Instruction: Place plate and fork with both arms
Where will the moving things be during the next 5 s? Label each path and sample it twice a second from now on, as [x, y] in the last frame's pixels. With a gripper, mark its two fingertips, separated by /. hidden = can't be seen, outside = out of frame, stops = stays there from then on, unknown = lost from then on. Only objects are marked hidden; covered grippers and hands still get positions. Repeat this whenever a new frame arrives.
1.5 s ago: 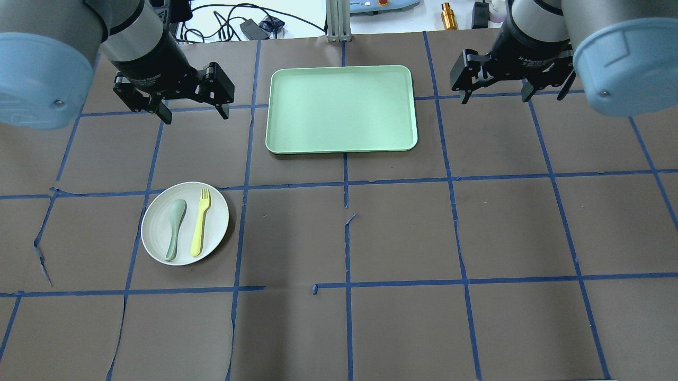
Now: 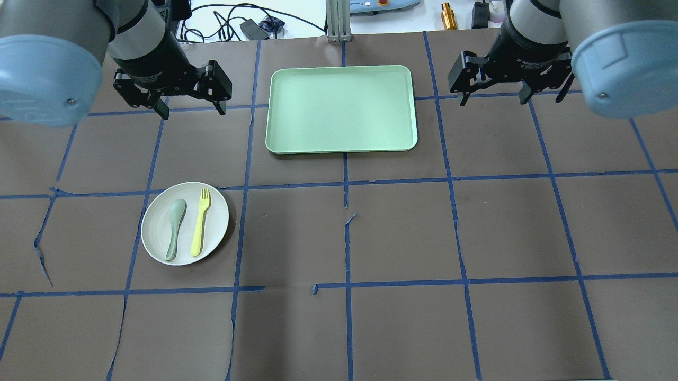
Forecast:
white round plate: [184, 223] [184, 223] [184, 223] [184, 223] [183, 223] [181, 223] [183, 219] [186, 206] [189, 189] [206, 161] [236, 133]
yellow plastic fork: [200, 222] [200, 222] [200, 222] [200, 222] [199, 222] [196, 221] [198, 218] [201, 207] [204, 190] [221, 161] [250, 134]
pale green spoon: [175, 228] [175, 228] [175, 228] [175, 228] [173, 227] [171, 226] [173, 223] [177, 210] [180, 193] [198, 166] [228, 139]
robot's left gripper: [169, 115]/[221, 111] [160, 121]/[212, 119] [122, 166]/[166, 166] [118, 211]/[151, 210] [127, 225]/[154, 223] [144, 226]/[150, 225] [145, 222]/[148, 221] [149, 210]/[151, 210] [148, 189]/[149, 189] [161, 169]/[163, 169] [199, 136]/[200, 136]

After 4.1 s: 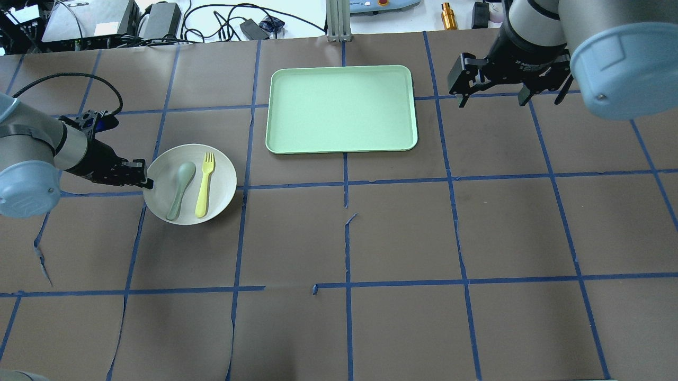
white round plate: [190, 184] [211, 153] [244, 127] [283, 105] [322, 99] [337, 99] stops
yellow plastic fork: [204, 185] [226, 153] [258, 128] [295, 106] [333, 100] [347, 101] stops
pale green spoon: [181, 188] [203, 159] [236, 133] [274, 110] [314, 105] [328, 106] stops
robot's left gripper: [150, 185]/[151, 185] [169, 161]/[171, 160] [208, 129]/[210, 129] [251, 109]/[253, 108] [286, 106]/[287, 105] [303, 107]/[304, 107] [305, 107]/[306, 106] [296, 105]/[313, 98] [257, 97]/[289, 86] [205, 126]/[247, 120] [174, 104]/[225, 98]

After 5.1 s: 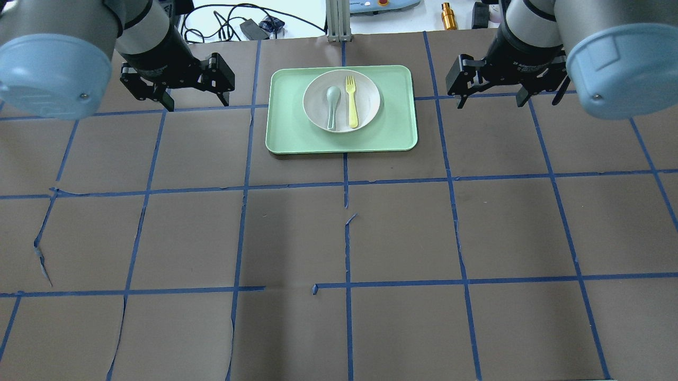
robot's left gripper: [175, 103]/[226, 97] [181, 114]/[232, 107] [179, 118]/[230, 111] [178, 120]/[229, 114] [179, 122]/[230, 115] [179, 123]/[230, 116] [180, 127]/[231, 120] stops
robot's right gripper: [462, 103]/[517, 102] [463, 103]/[517, 102] [438, 97]/[487, 97] [403, 114]/[443, 112] [388, 121]/[426, 118] [364, 114]/[399, 108] [347, 112]/[379, 105] [344, 113]/[369, 108] [345, 116]/[366, 112] [347, 117]/[364, 113] [352, 117]/[360, 115]

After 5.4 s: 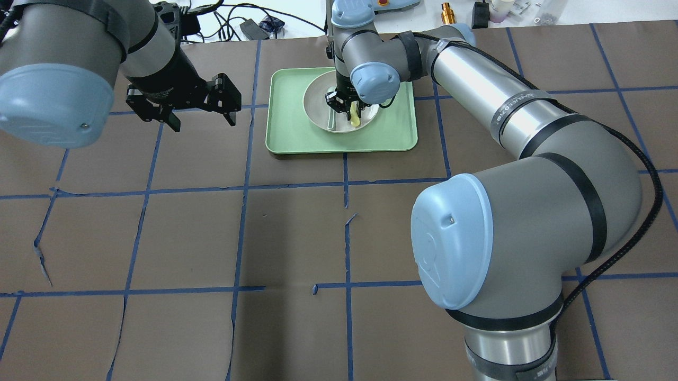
yellow plastic fork: [353, 102] [372, 96] [391, 91] [400, 99] stops
robot's left gripper: [181, 127]/[231, 121] [181, 127]/[231, 120] [181, 127]/[231, 121] [181, 127]/[231, 121] [181, 127]/[231, 121] [181, 127]/[231, 121] [180, 126]/[230, 120] [180, 127]/[230, 121] [159, 124]/[213, 120] [149, 125]/[205, 122] [170, 129]/[224, 125]
robot's right gripper: [352, 115]/[360, 113] [356, 101]/[365, 99] [394, 105]/[403, 104] [397, 113]/[406, 112] [395, 114]/[408, 113] [394, 96]/[430, 94] [430, 91]/[481, 89] [446, 104]/[502, 105] [448, 111]/[505, 114] stops

